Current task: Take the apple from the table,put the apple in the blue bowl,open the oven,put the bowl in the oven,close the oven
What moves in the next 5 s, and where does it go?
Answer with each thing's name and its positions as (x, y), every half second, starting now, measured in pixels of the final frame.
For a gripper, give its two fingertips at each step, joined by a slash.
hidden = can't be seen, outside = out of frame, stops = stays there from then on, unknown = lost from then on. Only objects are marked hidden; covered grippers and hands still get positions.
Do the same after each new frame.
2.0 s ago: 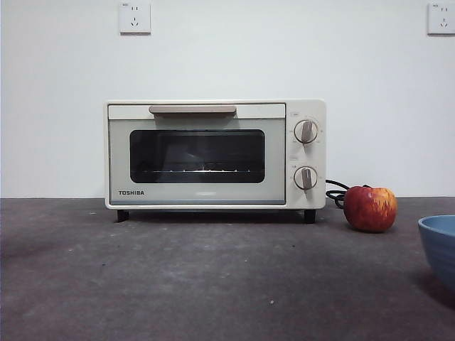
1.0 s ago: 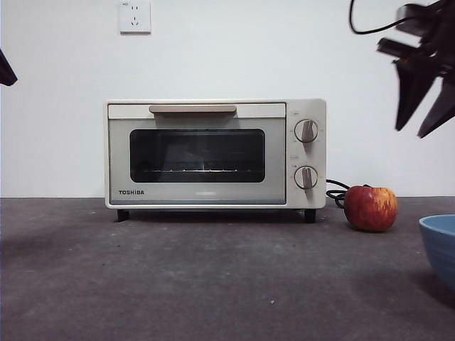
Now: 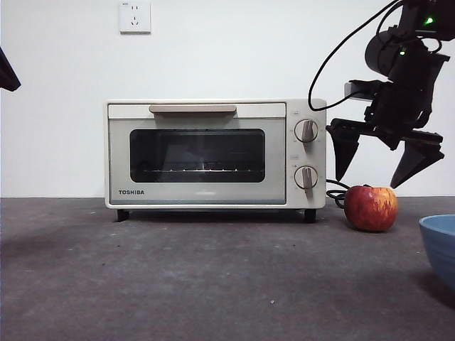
red apple: (370, 209) (371, 207) (392, 127) hidden hidden hidden (451, 224) (448, 223) (451, 227) stops
left gripper: (17, 87)/(17, 87) (17, 87)/(17, 87) (17, 87)/(17, 87) (21, 87)/(21, 87) (27, 85)/(27, 85) (35, 103)/(35, 103) (41, 111)/(41, 111) (61, 99)/(61, 99) (138, 74)/(138, 74) (171, 92)/(171, 92) (168, 105)/(168, 105)
right gripper: (338, 180)/(392, 187) (340, 206)/(394, 208) (359, 126)/(417, 131) outside outside outside (442, 238)/(454, 242) (419, 179)/(454, 182) (446, 38)/(454, 40) outside outside

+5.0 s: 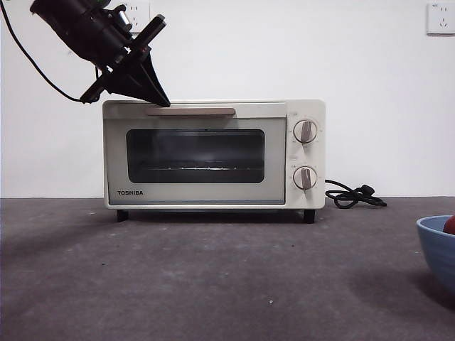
red apple: (451, 227) (451, 227) (451, 227) (451, 227) (451, 227) (451, 227) (451, 227) (451, 228) (448, 225) (375, 121) (237, 113)
blue bowl: (440, 249) (440, 249) (440, 249) (440, 249) (440, 249) (440, 249) (440, 249) (440, 248) (433, 239) (370, 134) (234, 123)
cream oven door with glass window: (196, 154) (191, 160) (185, 191) (181, 215) stops
left gripper: (168, 105)/(168, 105) (158, 128)/(158, 128) (141, 185)/(141, 185) (176, 168)/(176, 168) (136, 83)/(136, 83) outside outside outside outside outside outside
right gripper: outside outside outside outside outside outside outside outside outside (412, 118)/(417, 121) (275, 127)/(279, 131)

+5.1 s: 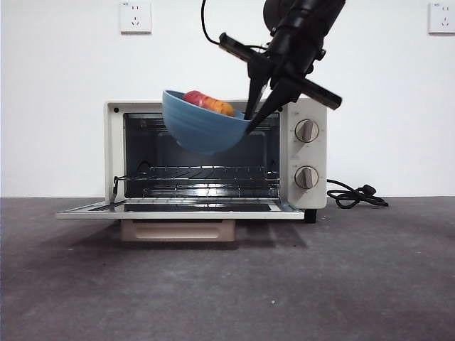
red apple: (206, 115) (218, 130) (222, 133) (236, 141) (240, 146) (238, 146) (226, 145) stops
blue bowl: (204, 124) (212, 139) (217, 141) (232, 149) (239, 154) (238, 154) (233, 153) stops
left gripper: outside outside outside outside outside outside outside outside outside (39, 24)/(39, 24) (59, 76)/(59, 76)
right gripper: (242, 129)/(246, 134) (242, 144)/(245, 147) (246, 145)/(249, 148) (259, 151)/(266, 154) (262, 155)/(279, 162) (260, 148)/(279, 154) (250, 115)/(267, 119) (246, 91)/(265, 97) (261, 48)/(280, 53) (278, 4)/(298, 9) outside

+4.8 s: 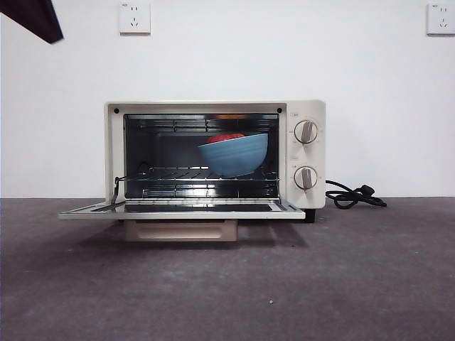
blue bowl: (235, 156) (235, 156) (235, 156) (235, 156) (235, 146) (234, 148) (233, 151) stops
cream oven door with glass window: (184, 215) (184, 215) (184, 215) (184, 215) (191, 180) (196, 154) stops
left gripper: (58, 40)/(58, 40) (60, 120)/(60, 120) (51, 225)/(52, 223) (67, 232)/(68, 229) (90, 194)/(92, 192) (115, 119)/(116, 117) (121, 77)/(122, 76) outside outside outside outside

